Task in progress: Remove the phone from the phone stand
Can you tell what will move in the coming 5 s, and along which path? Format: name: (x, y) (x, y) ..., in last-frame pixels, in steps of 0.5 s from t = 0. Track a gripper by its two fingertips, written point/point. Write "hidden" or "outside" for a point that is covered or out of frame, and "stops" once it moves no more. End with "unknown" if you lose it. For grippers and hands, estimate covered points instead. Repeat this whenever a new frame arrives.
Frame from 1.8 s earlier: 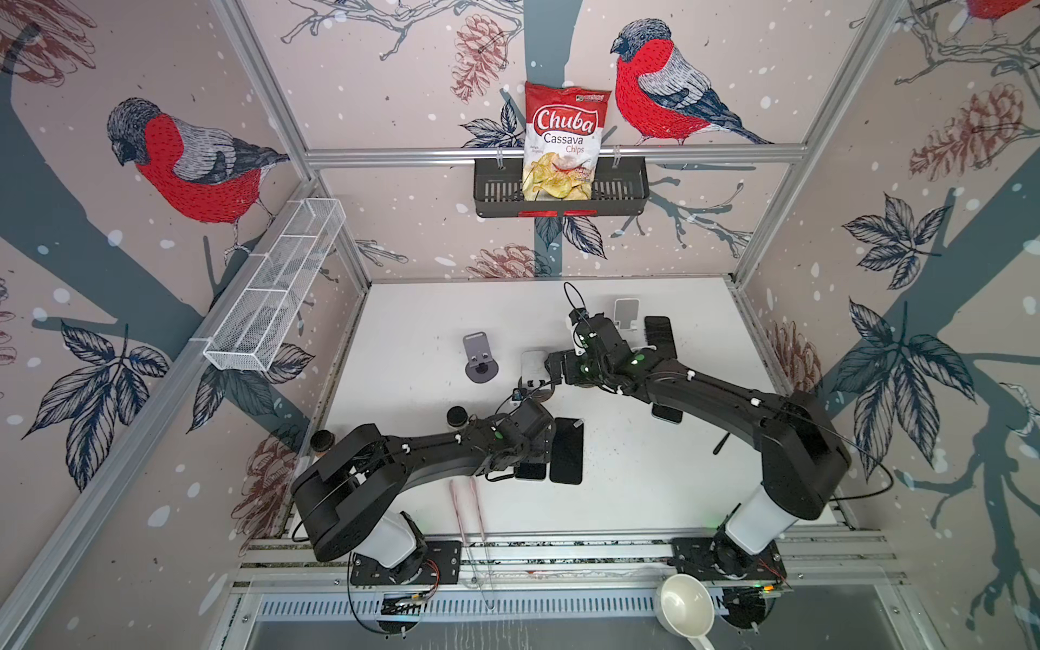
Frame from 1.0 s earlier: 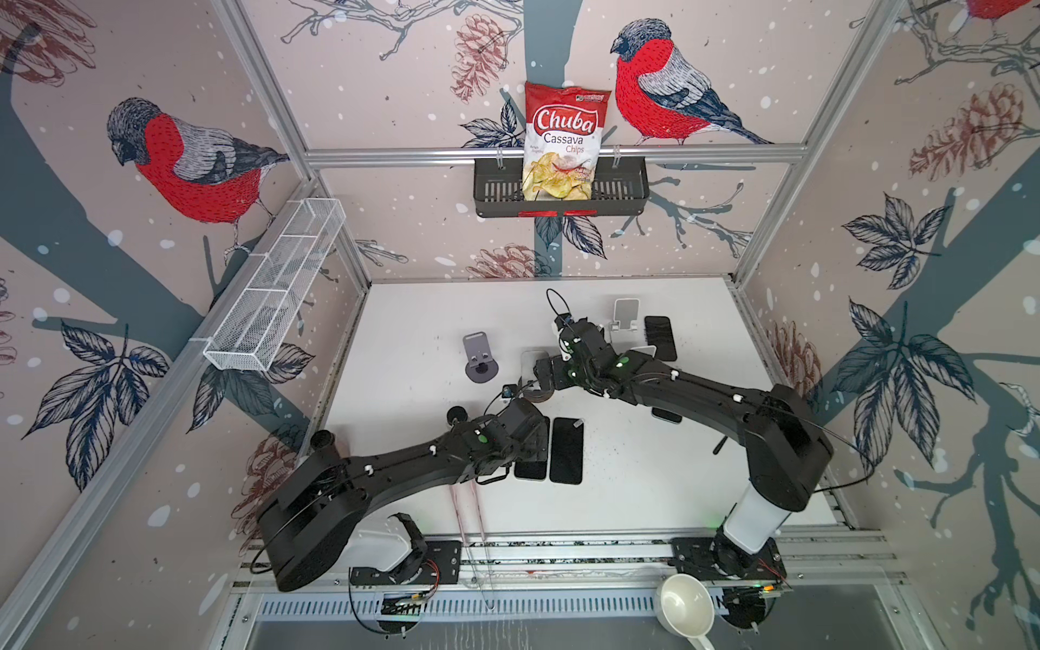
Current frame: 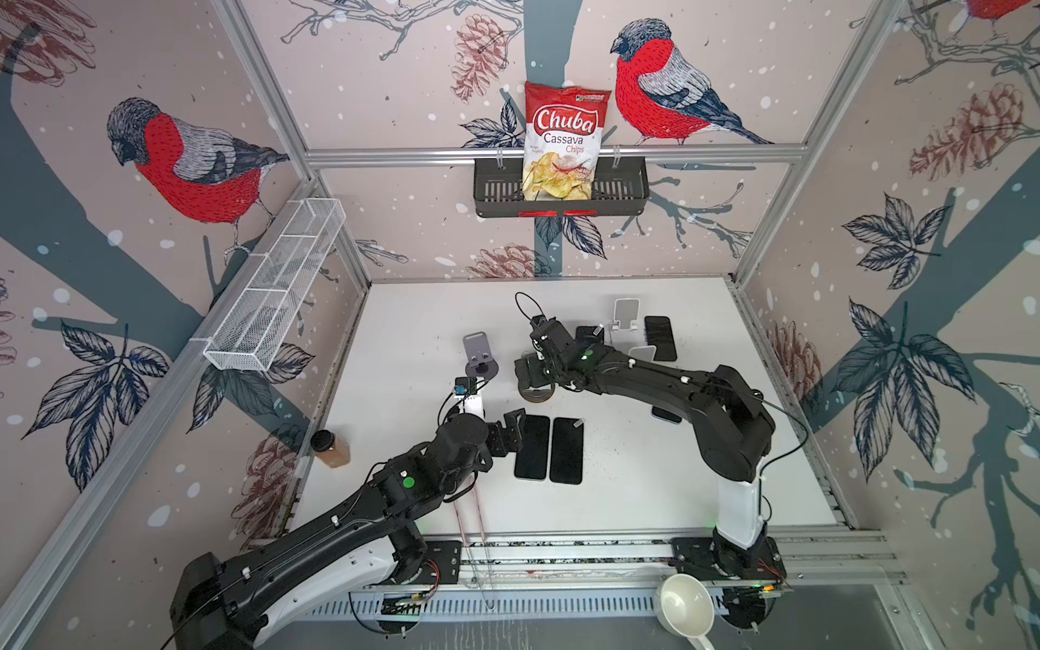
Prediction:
grey phone stand with round base: (535, 377) (535, 377) (537, 370) (533, 353) (530, 340) stops
robot's left gripper: (485, 412)/(524, 412) (485, 412)/(525, 412) (485, 412)/(524, 413) (487, 412)/(527, 414) (491, 407)/(531, 409) (492, 406)/(532, 408) (499, 396)/(537, 398) (519, 372)/(556, 375) (533, 361)/(568, 365) (527, 365)/(558, 365) (532, 355)/(563, 356)
robot's right gripper: (516, 372)/(550, 362) (515, 371)/(551, 362) (521, 368)/(546, 363) (522, 342)/(546, 337) (512, 334)/(535, 329) (510, 333)/(538, 328) (512, 313)/(542, 308) (532, 304)/(564, 300) (557, 317)/(592, 313) (573, 332)/(613, 330) (576, 345)/(615, 344)

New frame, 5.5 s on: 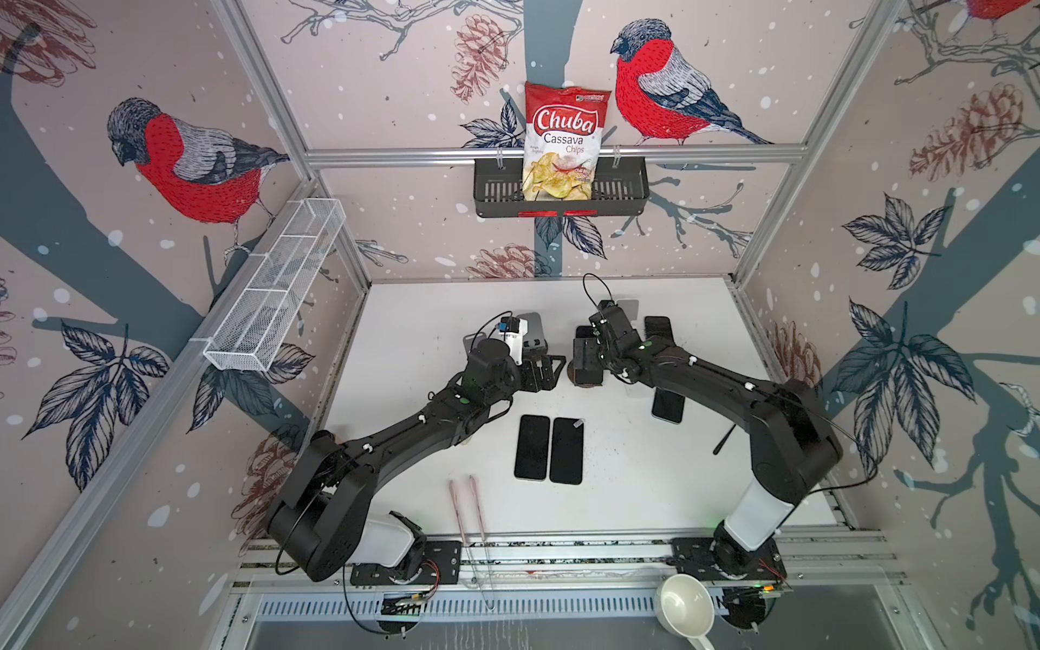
black smartphone: (588, 354) (588, 354) (588, 354) (588, 354) (588, 354) (588, 350) (591, 352) (597, 369) (603, 387) (605, 408) (606, 427)
robot's right gripper: (575, 351)/(612, 350) (572, 353)/(608, 352) (572, 355)/(607, 353) (573, 355)/(602, 354) (573, 355)/(600, 354) (573, 350)/(600, 349) (572, 348)/(600, 347) (580, 364)/(608, 362) (587, 386)/(615, 384) (590, 411)/(618, 409) (591, 429)/(619, 427)

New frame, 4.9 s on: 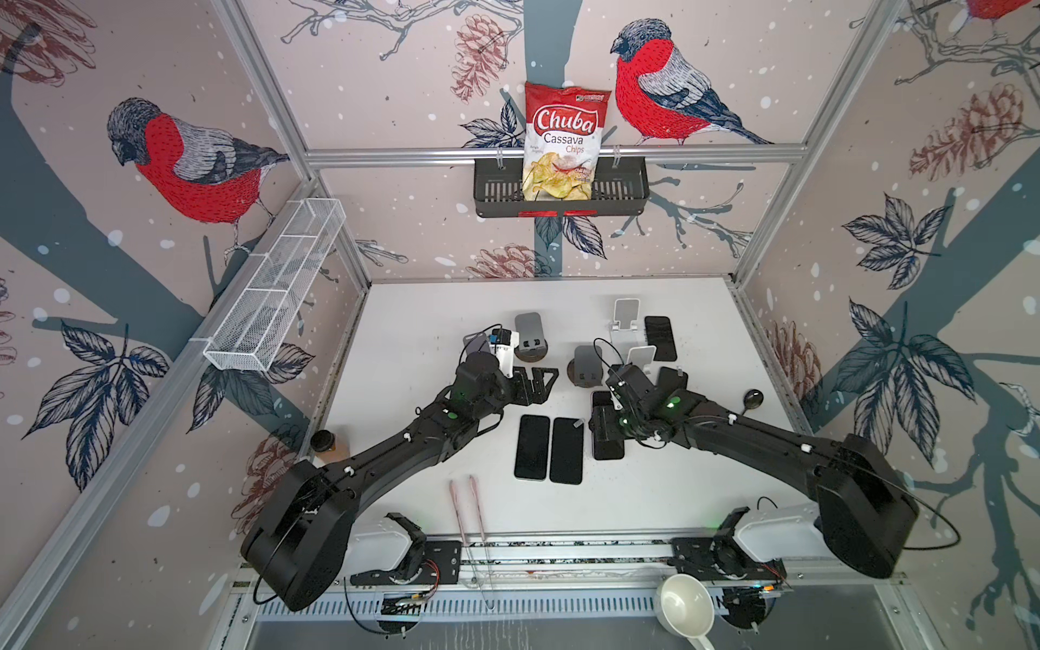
robot's left gripper: (526, 370)/(557, 372) (526, 371)/(557, 373) (526, 371)/(557, 374) (524, 374)/(555, 376) (522, 376)/(554, 378) (522, 372)/(554, 375) (501, 355)/(538, 357) (425, 342)/(466, 331) (383, 373)/(424, 358) (387, 382)/(427, 371) (396, 369)/(435, 361)
robot's right gripper: (590, 425)/(618, 424) (591, 437)/(618, 436) (589, 436)/(616, 435) (585, 430)/(614, 428) (586, 433)/(617, 431) (581, 429)/(620, 427) (597, 389)/(636, 392) (655, 335)/(695, 348) (697, 345)/(737, 361) (703, 360)/(742, 376) (699, 360)/(739, 374)

